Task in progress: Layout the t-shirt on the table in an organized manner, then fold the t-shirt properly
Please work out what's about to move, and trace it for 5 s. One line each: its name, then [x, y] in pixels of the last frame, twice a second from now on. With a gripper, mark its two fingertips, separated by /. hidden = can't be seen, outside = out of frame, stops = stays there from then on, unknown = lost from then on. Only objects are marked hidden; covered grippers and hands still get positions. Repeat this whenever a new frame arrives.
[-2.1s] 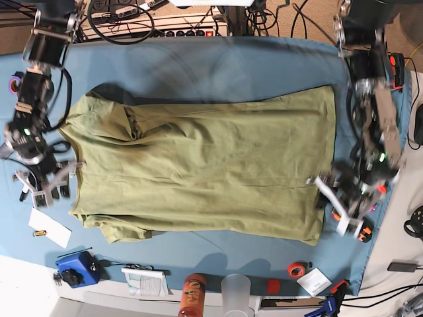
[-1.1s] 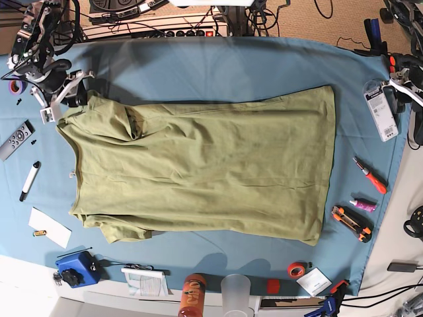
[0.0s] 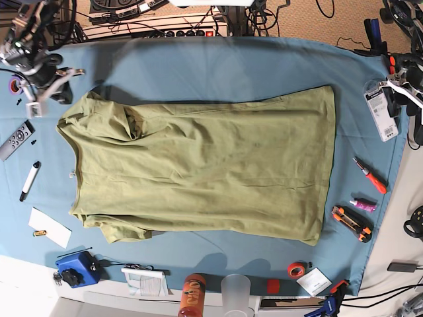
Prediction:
robot's left gripper: [410, 117]/[394, 118] [408, 120]/[392, 121] [406, 121]/[390, 122] [406, 122]/[390, 123] [406, 123]/[390, 123] [394, 121]/[379, 120] [349, 96]/[336, 92] [318, 90]/[302, 88] [316, 93]/[315, 93] stops
robot's right gripper: [73, 96]/[73, 96] [81, 96]/[70, 99] [100, 102]/[89, 103] [100, 107]/[89, 106] [105, 100]/[96, 99] [77, 102]/[76, 102] [78, 92]/[77, 92] [74, 94]/[73, 94] [84, 89]/[83, 89] [55, 90]/[55, 90] [80, 78]/[70, 80]

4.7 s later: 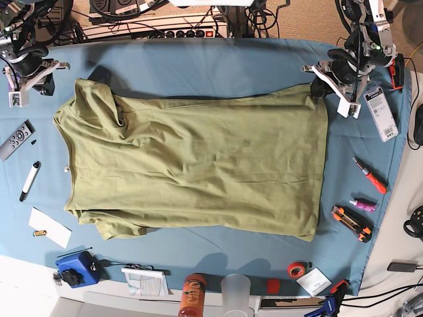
robot's right gripper: [55, 87]/[55, 87] [80, 81]/[70, 84] [106, 90]/[96, 99] [92, 97]/[82, 106] [109, 81]/[100, 91] [108, 84]/[99, 94] [108, 79]/[99, 89] [99, 88]/[98, 89] [102, 96]/[101, 97] [94, 84]/[93, 85] [86, 93]/[84, 94]

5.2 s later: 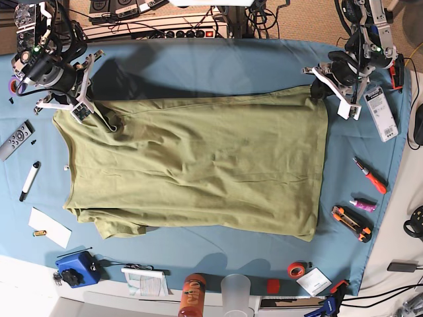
olive green t-shirt: [200, 162] [199, 161] [196, 159] [194, 153] [198, 139] [200, 132] [203, 144] [201, 153] stops
robot's left gripper: [316, 96]/[315, 96] [316, 96]/[315, 96] [317, 95]/[316, 95] [318, 85]/[317, 84] [340, 71]/[339, 71] [348, 68]/[347, 68] [350, 97]/[349, 97] [356, 122]/[355, 122] [329, 146]/[328, 146] [338, 145]/[337, 145] [353, 147]/[336, 148]
robot's right gripper: [88, 90]/[86, 92] [84, 93]/[83, 94] [66, 74]/[65, 75] [84, 56]/[83, 57] [69, 58]/[68, 58] [77, 56]/[76, 57] [73, 92]/[72, 93] [74, 118]/[73, 118] [86, 129]/[85, 129] [87, 137]/[86, 137] [91, 149]/[83, 150]

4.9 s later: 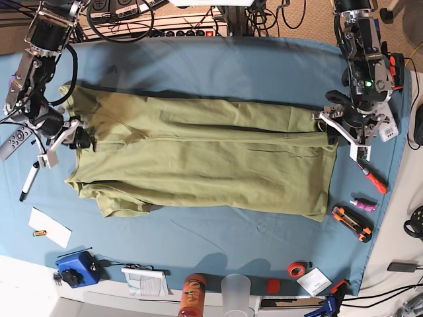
olive green t-shirt: [199, 153] [199, 153] [199, 153] [199, 153] [199, 153] [199, 153] [199, 152] [198, 147] [194, 137] [193, 133] [193, 133]
robot's left gripper: [351, 146]/[334, 146] [351, 134]/[332, 134] [332, 126]/[314, 126] [322, 129]/[311, 129] [322, 127]/[312, 127] [322, 126]/[313, 126] [322, 121]/[320, 121] [323, 112]/[322, 112] [322, 101]/[320, 101] [329, 101]/[313, 101] [343, 132]/[325, 131]
robot's right gripper: [92, 140]/[84, 141] [63, 164]/[57, 163] [48, 125]/[42, 124] [57, 96]/[52, 94] [81, 92]/[73, 92] [88, 100]/[84, 99] [77, 100]/[76, 100] [67, 95]/[66, 94] [59, 83]/[58, 83] [60, 88]/[54, 87] [33, 141]/[27, 140]

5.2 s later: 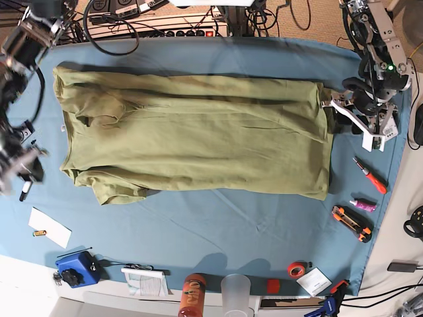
robot's left gripper: [354, 135]/[335, 135] [366, 140]/[348, 139] [365, 140]/[347, 139] [366, 140]/[347, 139] [365, 140]/[347, 139] [366, 140]/[347, 140] [360, 144]/[342, 143] [362, 143]/[344, 142] [362, 143]/[344, 142] [362, 143]/[343, 142] [329, 185]/[311, 182]
robot's right gripper: [44, 171]/[36, 171] [90, 202]/[83, 208] [98, 193]/[92, 200] [106, 195]/[97, 206] [108, 181]/[99, 191] [120, 197]/[111, 207] [91, 199]/[80, 201] [91, 190]/[80, 193] [90, 197]/[79, 200] [108, 180]/[97, 184] [108, 180]/[97, 183]

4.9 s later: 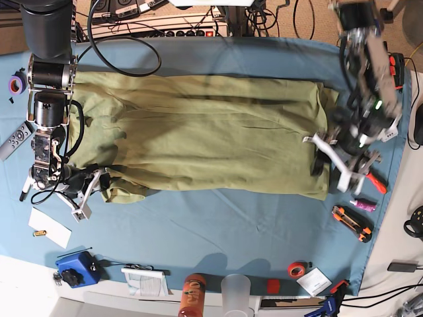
olive green t-shirt: [194, 133] [194, 133] [194, 134] [195, 135] [195, 129] [194, 123] [192, 117] [189, 110] stops
robot's left gripper: [336, 181]/[317, 177] [325, 195]/[309, 194] [312, 188]/[311, 188] [321, 199]/[320, 199] [324, 166]/[323, 166] [330, 162]/[329, 162] [328, 144]/[327, 144] [326, 125]/[325, 125] [328, 114]/[327, 114] [332, 117]/[315, 117] [329, 113]/[312, 115]
robot's right gripper: [108, 179]/[97, 183] [107, 179]/[97, 183] [103, 184]/[102, 184] [94, 191]/[92, 191] [89, 163]/[87, 163] [76, 156]/[75, 156] [73, 138]/[72, 138] [66, 116]/[65, 116] [74, 108]/[73, 108] [84, 102]/[78, 102] [87, 102]/[77, 103]

